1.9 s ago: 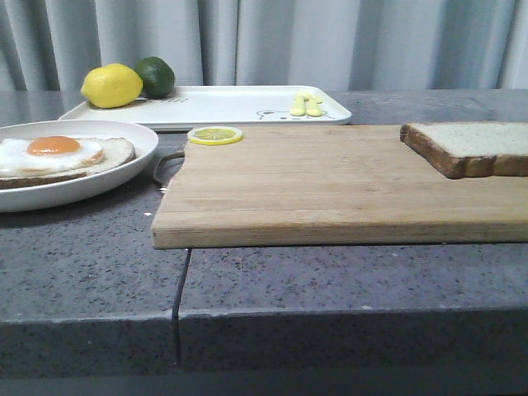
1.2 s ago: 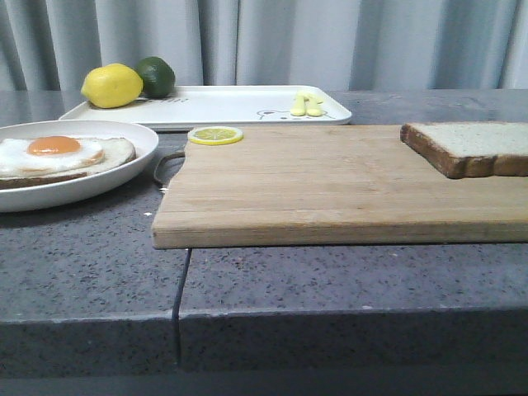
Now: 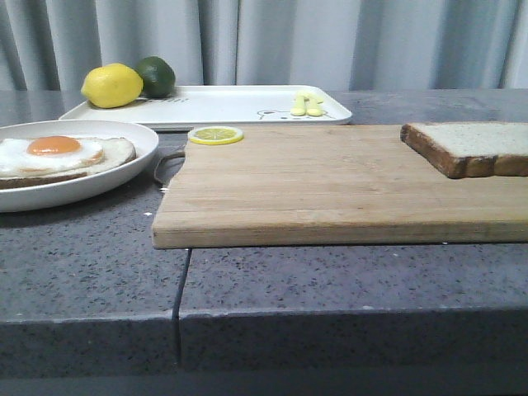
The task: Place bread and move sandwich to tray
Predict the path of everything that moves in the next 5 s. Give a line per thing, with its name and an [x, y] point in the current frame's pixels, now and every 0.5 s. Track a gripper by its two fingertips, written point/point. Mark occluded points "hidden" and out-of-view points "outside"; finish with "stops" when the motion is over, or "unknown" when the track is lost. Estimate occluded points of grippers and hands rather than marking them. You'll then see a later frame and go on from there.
white bread slice: [474, 148] [470, 134] [476, 95] hidden [155, 12] [63, 60] [53, 106] [61, 123] [66, 130] stops
robot's right gripper: outside outside outside outside outside [115, 19]/[125, 32] [114, 67]/[124, 78] [123, 102]/[138, 117] [117, 93]/[155, 128] outside outside

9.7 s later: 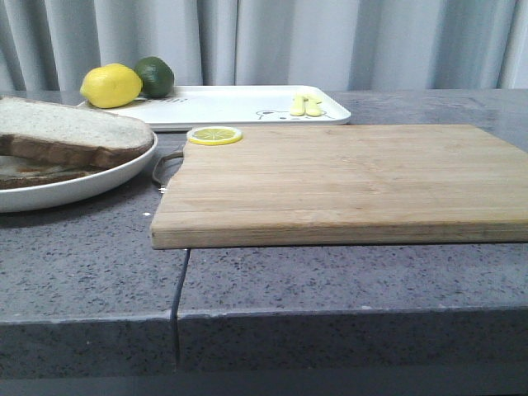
white bread slice: [68, 132] [68, 132] [68, 132] [62, 132] [59, 130] [68, 110] [96, 56] [128, 13] [177, 21] [205, 53] [222, 74]
round white plate: [59, 165] [59, 165] [59, 165] [54, 164] [51, 161] [59, 140] [79, 81] [107, 35] [162, 47] [192, 74] [210, 91]
fried egg: [50, 154] [50, 154] [50, 154] [43, 154] [39, 153] [46, 134] [70, 76] [89, 30] hidden hidden [204, 90]
white bread slice: [59, 164] [59, 164] [59, 164] [53, 164] [49, 163] [52, 156] hidden hidden hidden hidden hidden
robot's left gripper: outside outside outside outside outside outside outside outside [109, 4]/[110, 3] [165, 38]/[166, 37] [177, 61]/[178, 60]

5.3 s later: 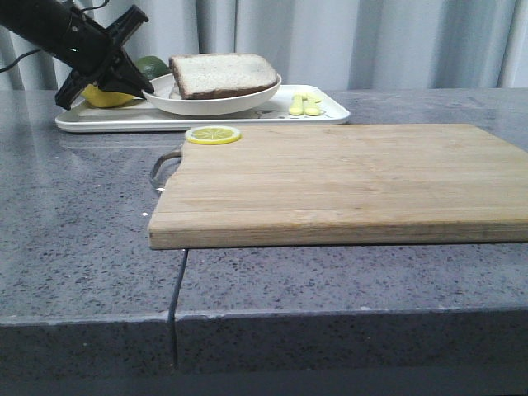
white bread slice: [223, 76] [224, 82] [224, 84] [225, 86] stops
robot's left gripper: [177, 61]/[177, 60] [175, 67]/[176, 66] [175, 68]/[176, 67] [175, 68]/[182, 59] [173, 68]/[185, 52] [172, 68]/[186, 48] [164, 66]/[177, 46] [157, 40]/[168, 16] outside outside outside

